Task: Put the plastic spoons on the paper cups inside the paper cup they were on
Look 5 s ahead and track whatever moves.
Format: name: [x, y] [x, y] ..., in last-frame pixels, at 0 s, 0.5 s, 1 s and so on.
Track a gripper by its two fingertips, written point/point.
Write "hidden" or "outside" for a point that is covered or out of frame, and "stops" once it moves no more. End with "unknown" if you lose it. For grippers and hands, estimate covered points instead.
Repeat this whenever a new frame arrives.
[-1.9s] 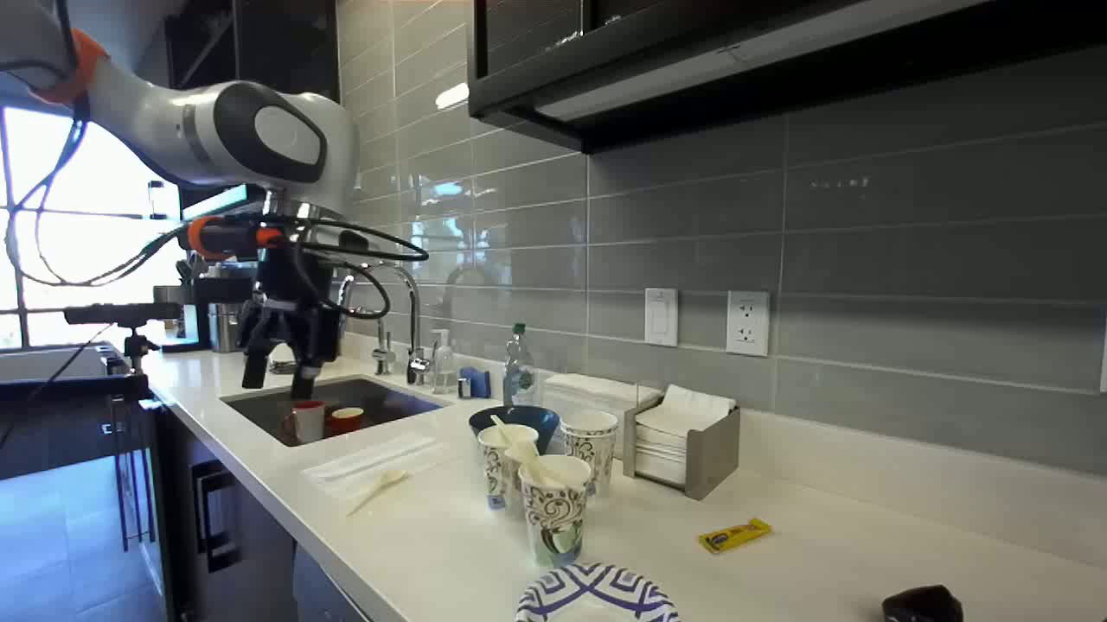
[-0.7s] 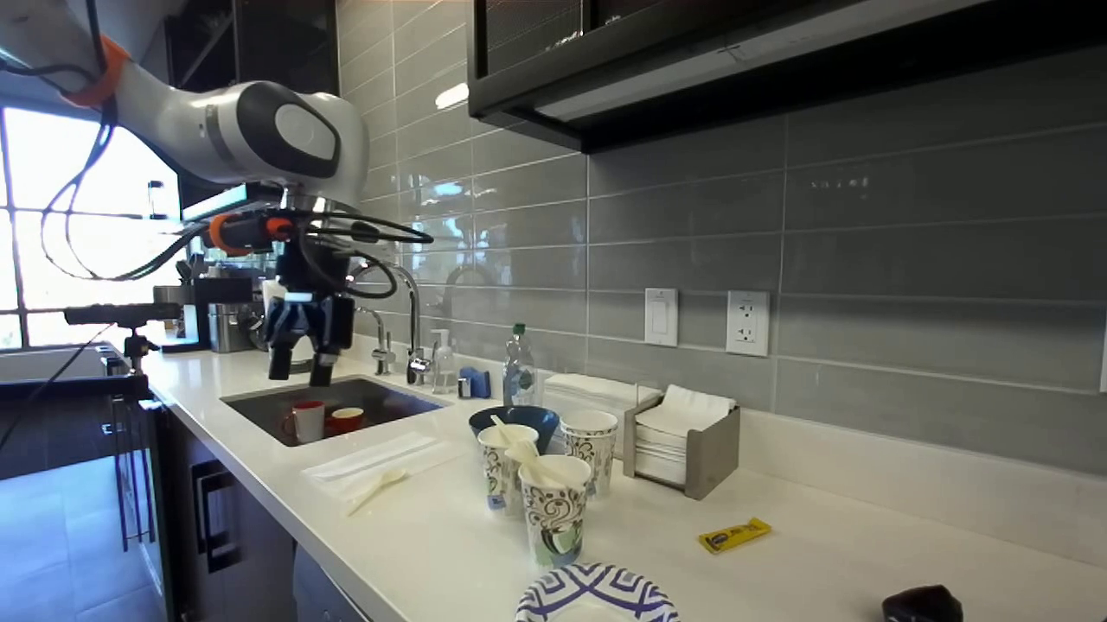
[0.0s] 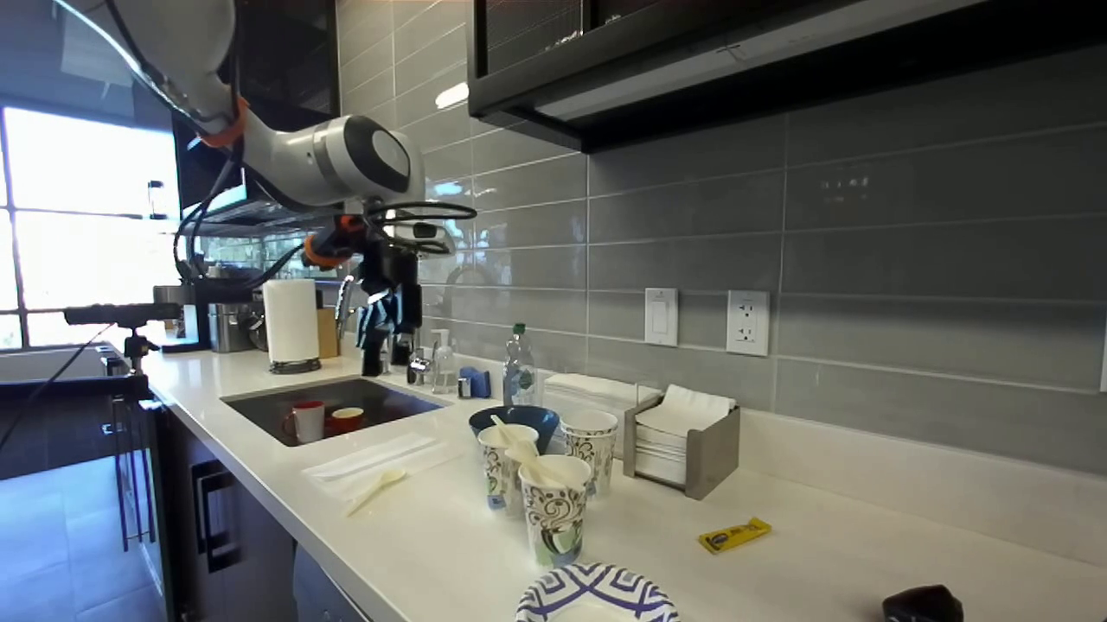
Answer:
gripper: [399, 364]/[373, 375] [407, 364]/[380, 376] [409, 369]/[385, 378] [436, 380]/[416, 392] [465, 386]/[448, 403] [481, 388]/[465, 410] [482, 390]/[465, 412] [480, 401]/[466, 423] [484, 401]/[476, 428] [494, 394]/[488, 423] [498, 400]/[490, 428]

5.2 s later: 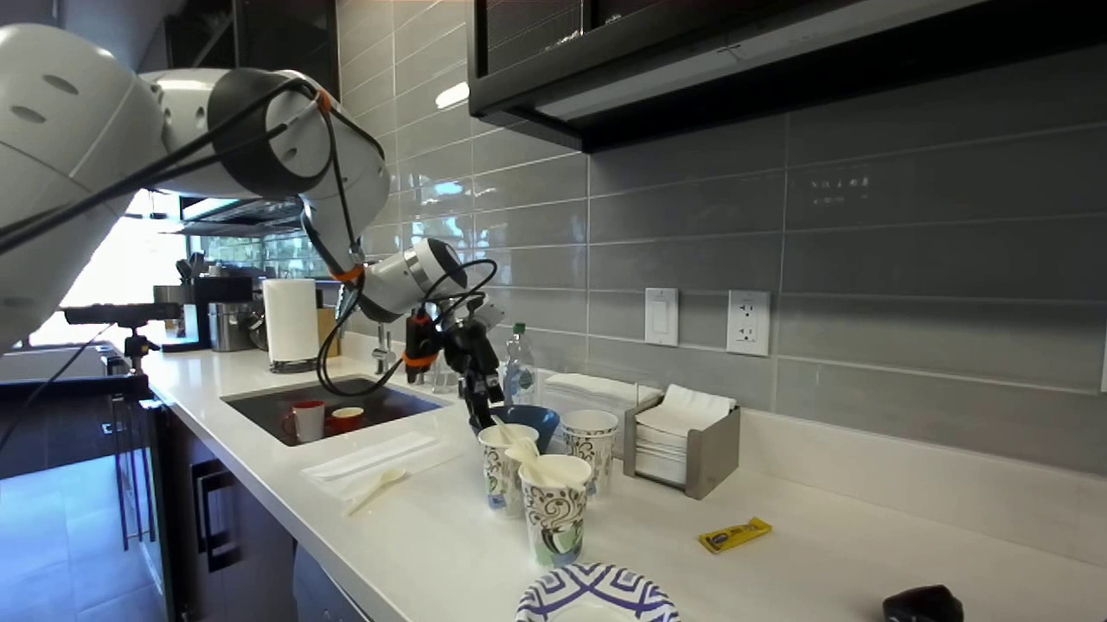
cream plastic utensil: [509, 437] [509, 437] [510, 437] [512, 436] [515, 434] [516, 424] [517, 413] [524, 394] [515, 366] [510, 388] [504, 407]
gripper: [497, 401]/[490, 430] [496, 400]/[490, 430] [496, 407]/[492, 429] [498, 416]/[498, 420] [500, 410]/[500, 412] [494, 396]/[494, 397] [495, 382]/[495, 384] [497, 363]/[497, 365] [494, 340]/[494, 341] [491, 350]/[491, 351] [490, 370]/[490, 370]

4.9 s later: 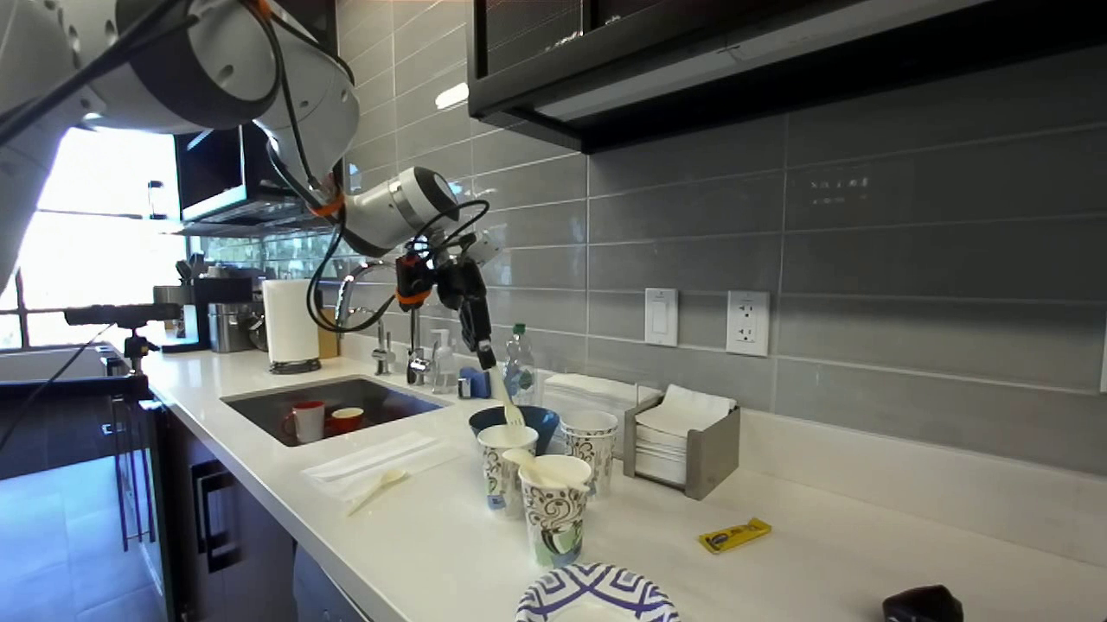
cream plastic utensil: [505, 403] [500, 418] [500, 437] [493, 446] stops
gripper: [491, 364]/[491, 365] [489, 387]/[489, 387] [492, 404]/[491, 405] [491, 401]/[487, 408] [481, 399]/[481, 404] [488, 402]/[495, 404] [491, 407]/[518, 401] [510, 448]/[550, 423] [527, 465]/[566, 429] [536, 470]/[569, 438] [542, 474]/[571, 446]

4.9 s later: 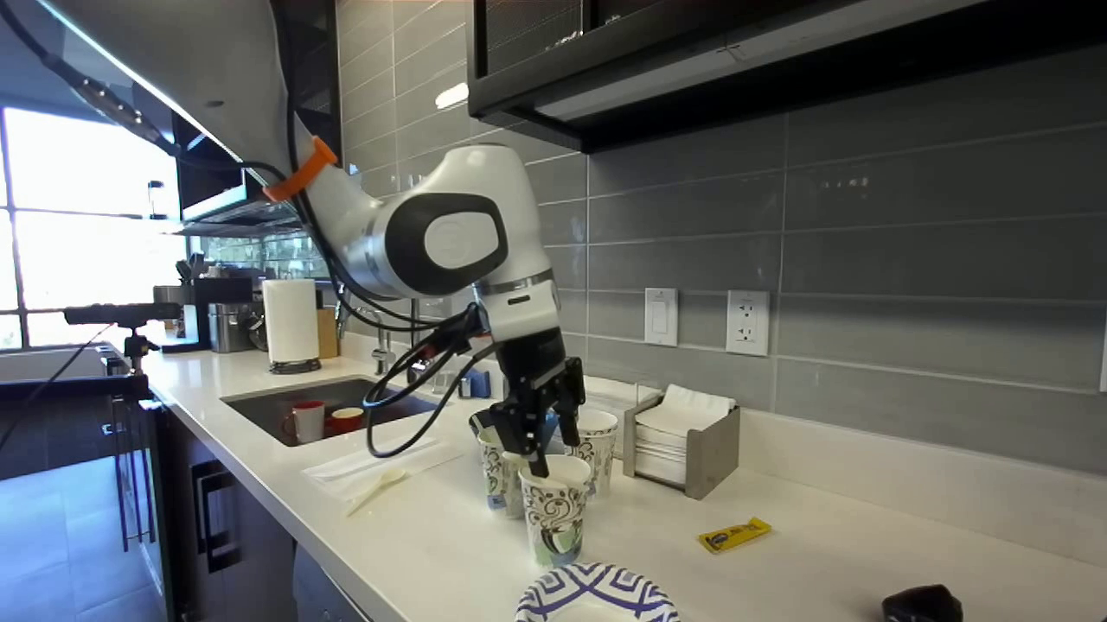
cream plastic spoon: [533, 466] [533, 466] [533, 466] [538, 469] [540, 465] [533, 444] [521, 418] [531, 422] [548, 432] [561, 440] [567, 457]
gripper: [542, 473]/[571, 445] [547, 477]/[571, 454] [549, 482]/[570, 462] [557, 483]/[565, 476] [559, 481]/[565, 476] [554, 453]/[561, 447] [540, 422]/[547, 418] [548, 420]/[556, 416] [567, 430]/[575, 426] [574, 434]/[582, 432] [587, 450]/[594, 448]

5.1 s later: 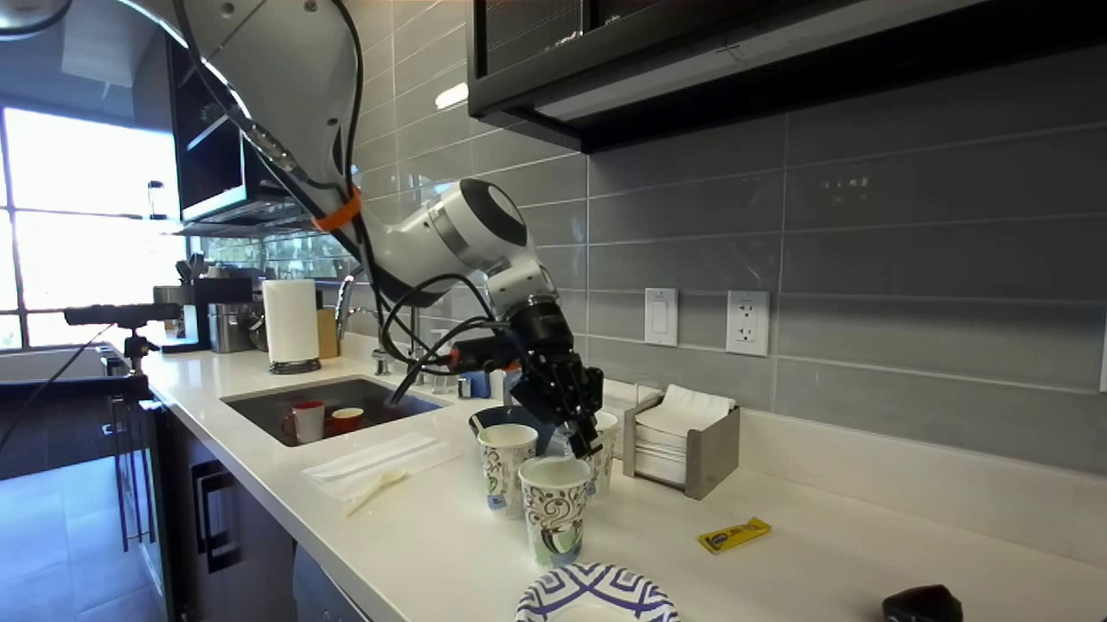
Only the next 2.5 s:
cream plastic spoon: [567, 460] [567, 467] [569, 480] stops
gripper: [587, 452]/[595, 450] [590, 458]/[598, 456] [577, 455]/[608, 446] [562, 430]/[612, 417] [543, 378]/[578, 364] [506, 367]/[526, 350]

